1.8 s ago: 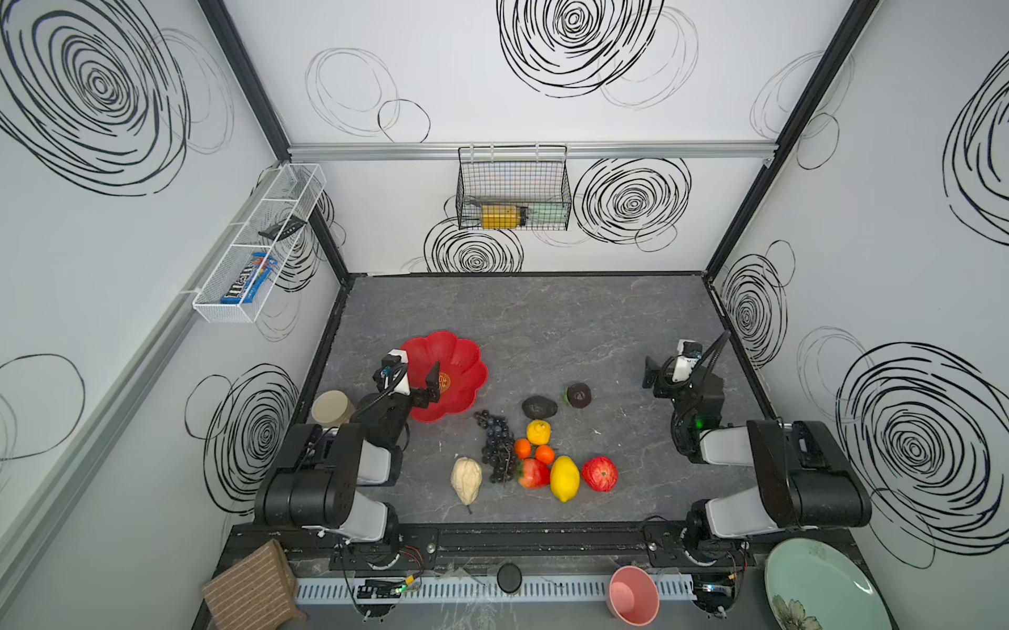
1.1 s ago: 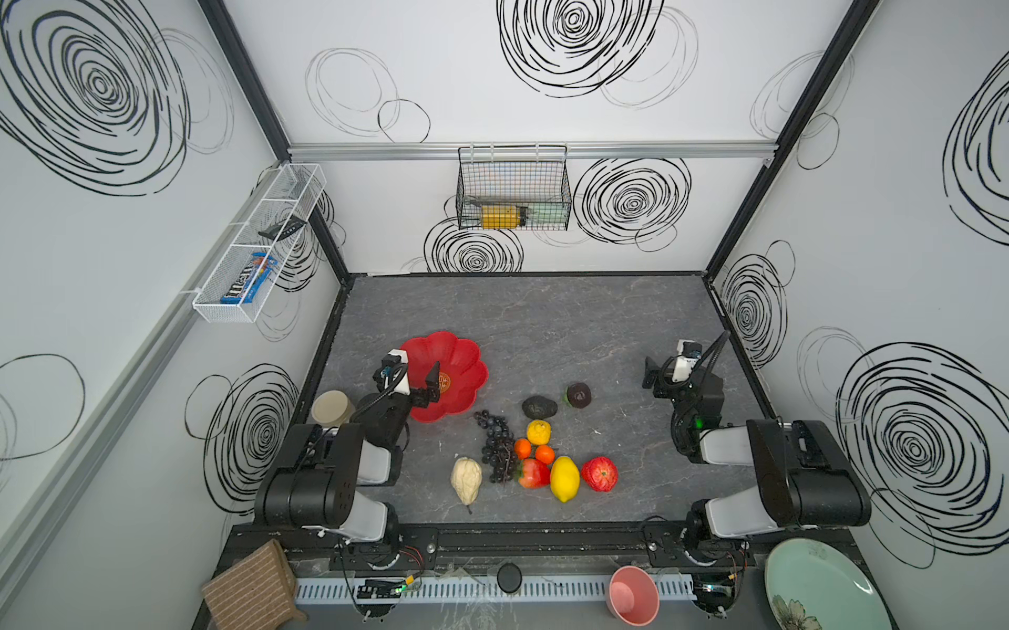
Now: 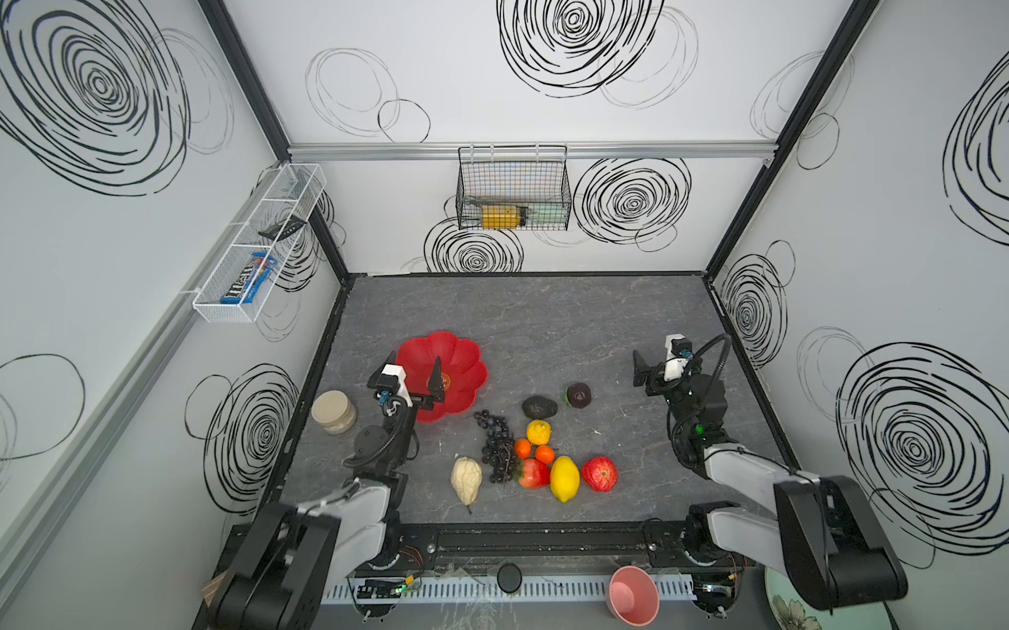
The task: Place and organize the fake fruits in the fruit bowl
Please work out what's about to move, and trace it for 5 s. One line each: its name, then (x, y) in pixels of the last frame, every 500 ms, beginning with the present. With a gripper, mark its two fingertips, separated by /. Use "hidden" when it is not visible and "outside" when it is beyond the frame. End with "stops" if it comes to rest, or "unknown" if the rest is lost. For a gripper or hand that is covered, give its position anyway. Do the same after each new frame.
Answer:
red flower-shaped bowl: (440, 375) (440, 375) (440, 375) (440, 375) (440, 375) (464, 369) (488, 363) (512, 358) (514, 356) (521, 354) (532, 349)
robot's left gripper: (395, 353)/(438, 358) (384, 326)/(426, 319) (407, 362)/(439, 346) (447, 365)/(481, 354) (469, 367)/(502, 359) (504, 357)/(536, 352) (557, 348)/(589, 347) (502, 330)/(537, 325) (446, 377)/(474, 360) (483, 361)/(511, 349) (500, 350)/(528, 340)
robot's right gripper: (635, 353)/(675, 347) (661, 333)/(704, 333) (659, 354)/(691, 365) (621, 377)/(652, 383) (618, 379)/(650, 385) (619, 378)/(652, 383) (622, 379)/(656, 385) (612, 378)/(645, 382) (570, 377)/(602, 380) (558, 369)/(589, 373) (575, 359)/(605, 367)

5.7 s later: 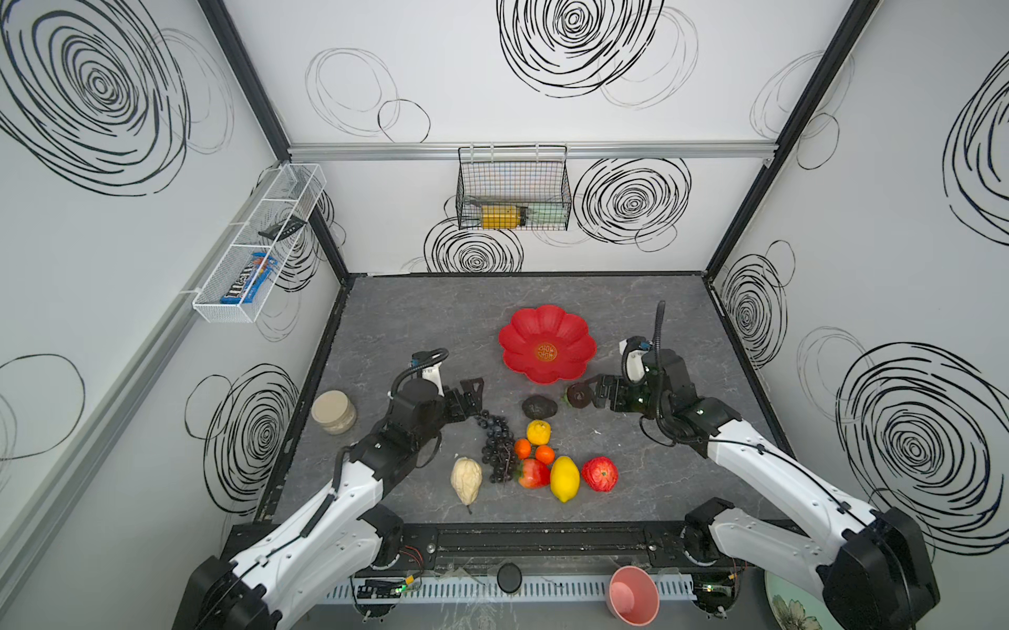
red apple: (599, 472) (599, 472) (599, 472) (600, 472) (591, 458) (575, 438) (558, 417) (552, 415) stops
robot's left gripper: (449, 387)/(483, 380) (451, 412)/(483, 411) (447, 415)/(479, 413) (447, 415)/(479, 413) (453, 415)/(483, 414) (493, 395)/(518, 404) (518, 399)/(535, 411) (524, 404)/(531, 411) stops
robot's right gripper: (584, 384)/(616, 386) (577, 441)/(615, 441) (582, 471)/(620, 472) (587, 474)/(617, 474) (595, 440)/(621, 442) (569, 405)/(583, 403) (555, 420)/(562, 411) (554, 422)/(559, 412) stops

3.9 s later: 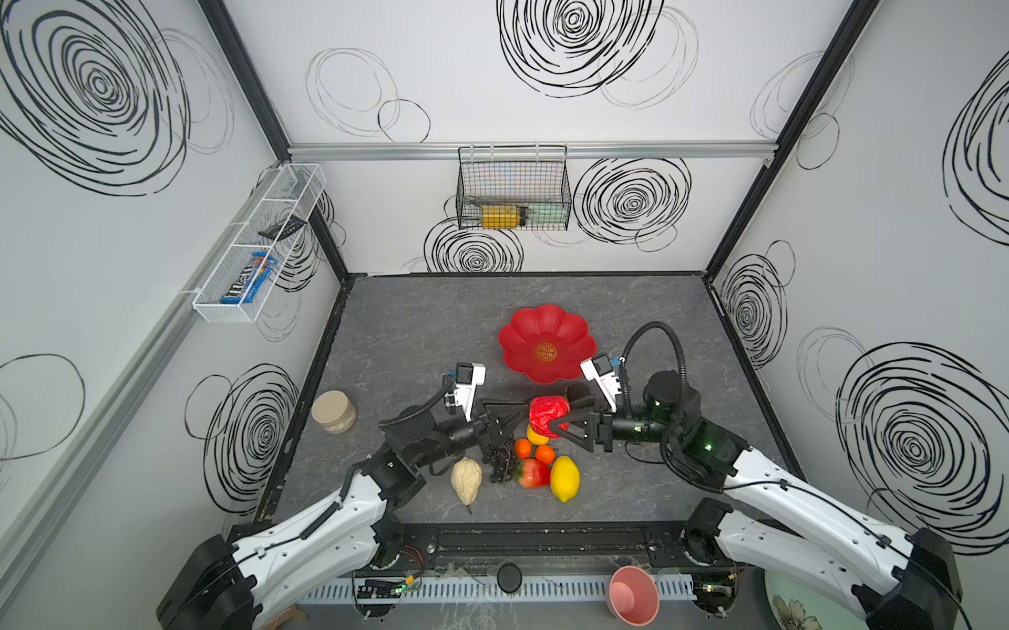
red apple: (549, 416) (549, 415) (549, 414) (549, 413) (544, 361) hidden hidden hidden hidden hidden (536, 331)
robot's left gripper: (526, 406)/(530, 411) (526, 408)/(530, 413) (529, 410)/(530, 411) (528, 407)/(529, 408) (528, 355)/(530, 356) (538, 317)/(541, 318) (533, 323)/(535, 324) (531, 322)/(541, 325) (530, 322)/(548, 327) (530, 316)/(553, 322) (490, 359)/(526, 363)
robot's right gripper: (549, 427)/(553, 415) (548, 426)/(553, 414) (548, 425)/(552, 412) (548, 421)/(557, 407) (586, 403)/(607, 399) (604, 413)/(630, 414) (601, 424)/(627, 425) (600, 425)/(626, 427) (597, 427)/(625, 430) (596, 423)/(626, 426) (601, 406)/(626, 414)

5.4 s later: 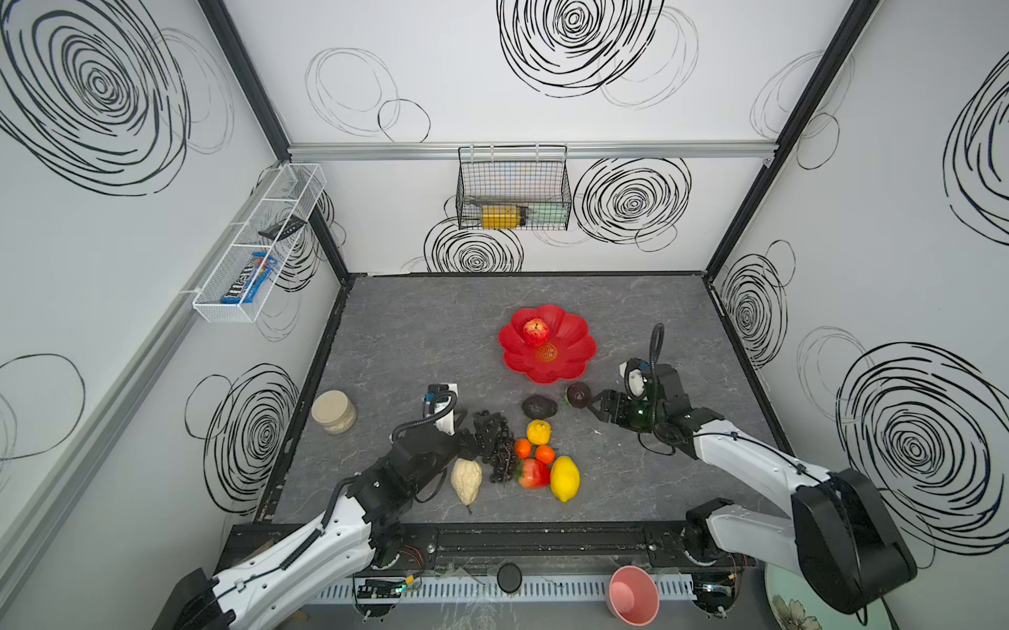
dark mangosteen with green cap: (579, 395) (579, 395) (579, 394) (582, 390) (575, 401) (568, 411) (564, 416) (560, 421) (562, 419) (574, 382) hidden
robot's left gripper: (467, 410)/(499, 415) (466, 413)/(495, 421) (469, 412)/(497, 421) (471, 414)/(499, 422) (498, 411)/(523, 426) (531, 414)/(542, 426) (540, 421)/(546, 429) (542, 423)/(544, 427) (543, 422)/(545, 424) (561, 383)/(564, 385) (572, 348)/(576, 349)
robot's right gripper: (587, 405)/(610, 412) (570, 399)/(592, 406) (566, 393)/(587, 399) (569, 391)/(588, 395) (571, 402)/(585, 402) (559, 426)/(570, 421) (554, 431)/(563, 425) (552, 430)/(562, 425) (553, 428)/(564, 421) (588, 408)/(610, 402) (613, 407)/(639, 406)

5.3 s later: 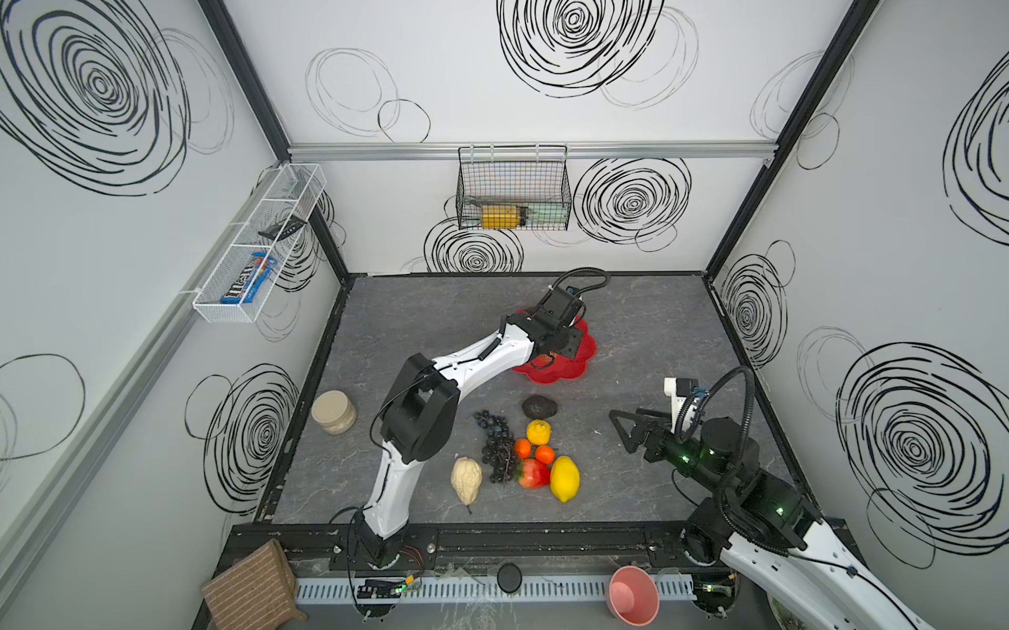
robot's left gripper: (569, 337)/(572, 339) (568, 336)/(572, 338) (563, 334)/(569, 336) (559, 330)/(570, 334) (558, 330)/(573, 334) (522, 343)/(547, 348) (464, 398)/(499, 399) (446, 447)/(487, 446) (446, 463)/(484, 463) (450, 467)/(481, 466) (454, 449)/(482, 448)
robot's right gripper: (609, 413)/(635, 412) (607, 419)/(633, 418) (606, 420)/(632, 419) (605, 422)/(630, 422) (603, 424)/(629, 424) (593, 432)/(621, 434) (580, 440)/(608, 440) (576, 433)/(605, 432) stops

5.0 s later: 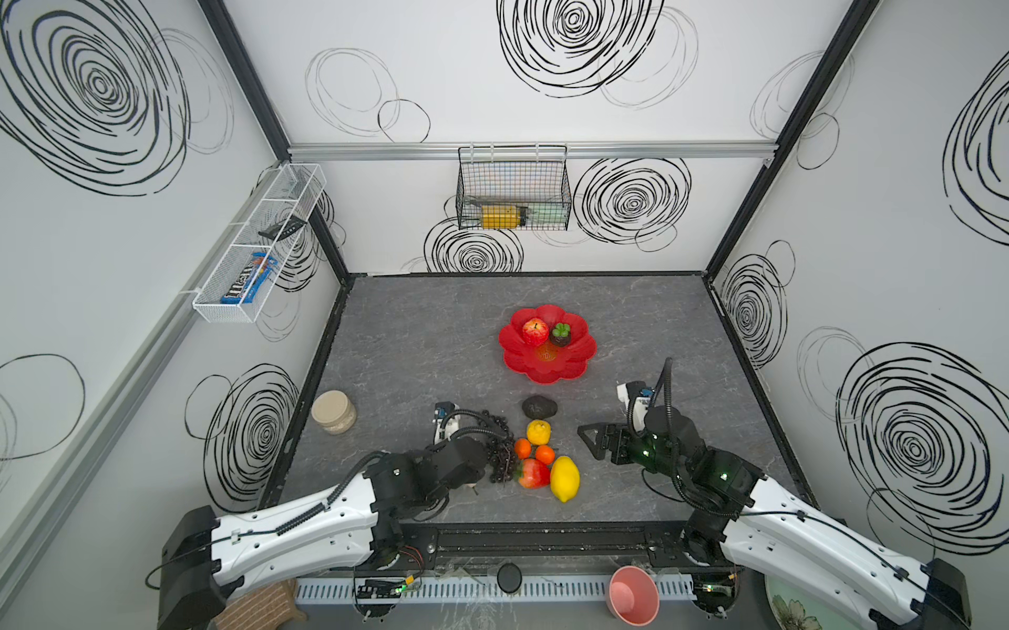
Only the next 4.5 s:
cream pear: (470, 468) (495, 429) (515, 419) (520, 420) (523, 422) (528, 423) (533, 422) (568, 375) (575, 367) (569, 364)
robot's left gripper: (454, 449)/(482, 448) (481, 405)/(503, 398) (502, 412)/(515, 398) (508, 414)/(519, 398) (513, 416)/(523, 400) (514, 419)/(525, 403) (505, 417)/(521, 395) (455, 402)/(477, 384) (429, 414)/(455, 400) (436, 421)/(462, 409)
robot's right gripper: (578, 431)/(606, 430) (568, 428)/(588, 425) (548, 445)/(562, 439) (536, 452)/(545, 448) (539, 446)/(545, 443) (543, 444)/(545, 443) (549, 433)/(551, 432) (585, 385)/(587, 385) (591, 371)/(593, 371) (583, 363)/(585, 363)

